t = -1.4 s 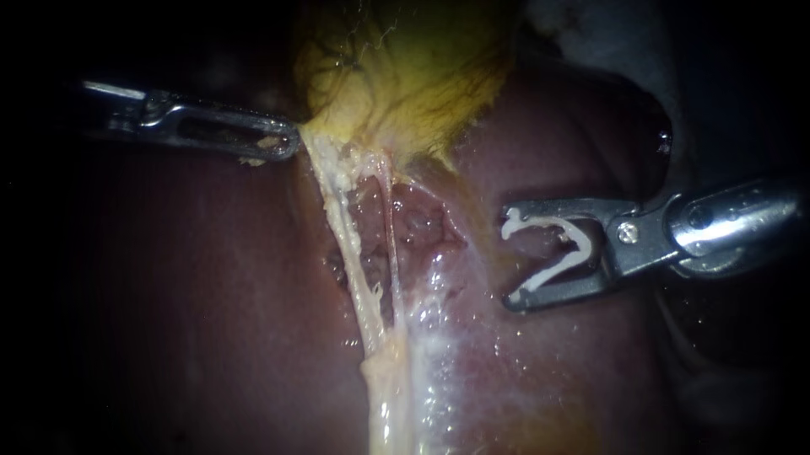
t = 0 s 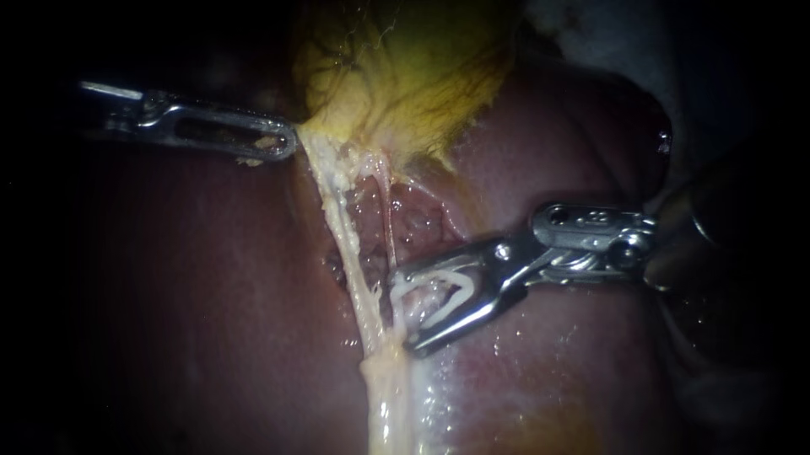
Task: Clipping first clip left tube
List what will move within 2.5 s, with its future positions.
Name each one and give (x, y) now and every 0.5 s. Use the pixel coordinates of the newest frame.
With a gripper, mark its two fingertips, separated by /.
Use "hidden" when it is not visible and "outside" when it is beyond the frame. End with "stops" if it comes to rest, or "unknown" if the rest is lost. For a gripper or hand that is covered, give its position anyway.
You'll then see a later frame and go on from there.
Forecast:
white surgical clip: (434, 301) (421, 303) (409, 305) (397, 310) (385, 321) (373, 332)
right gripper: (395, 276)/(411, 350) (384, 281)/(398, 350) (373, 286)/(384, 349) (361, 297)/(373, 354) (346, 316)/(366, 367) (332, 335)/(358, 379)

